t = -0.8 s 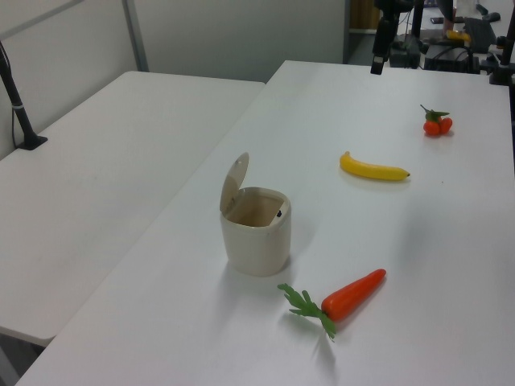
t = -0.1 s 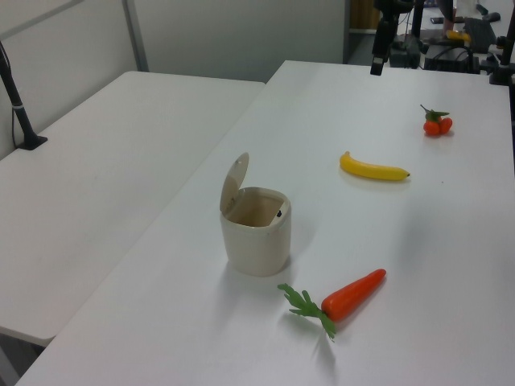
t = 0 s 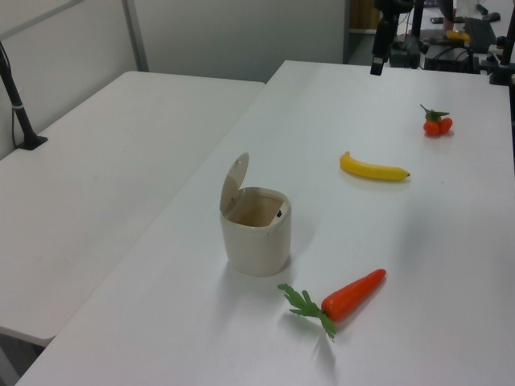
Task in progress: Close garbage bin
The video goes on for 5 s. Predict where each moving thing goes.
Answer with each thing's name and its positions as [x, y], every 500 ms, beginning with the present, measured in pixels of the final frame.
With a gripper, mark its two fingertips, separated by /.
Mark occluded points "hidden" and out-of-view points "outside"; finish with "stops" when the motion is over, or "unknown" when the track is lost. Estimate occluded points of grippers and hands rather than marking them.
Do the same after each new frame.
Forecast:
gripper: [382, 63]/[375, 75] [377, 63]/[370, 75] [373, 66]/[367, 76] [365, 74]/[365, 74] [353, 78]/[353, 78] [317, 83]/[317, 83] [279, 92]/[279, 92] [239, 105]/[239, 106] [226, 129]/[226, 129] [225, 150]/[225, 150] [232, 171]/[231, 171]

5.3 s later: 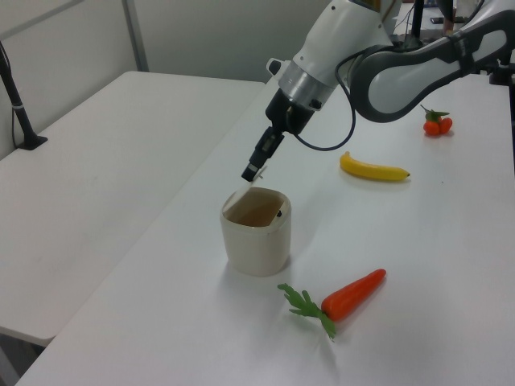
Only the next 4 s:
cream garbage bin lid: [244, 189] [252, 201] [256, 206] stops
gripper: [245, 177]/[245, 177] [262, 192]/[262, 192] [271, 205]/[271, 205] [272, 207]/[272, 207] [271, 202]/[271, 202] [295, 151]/[293, 154] [349, 100]/[339, 113] [395, 61]/[381, 72] [390, 53]/[377, 63]

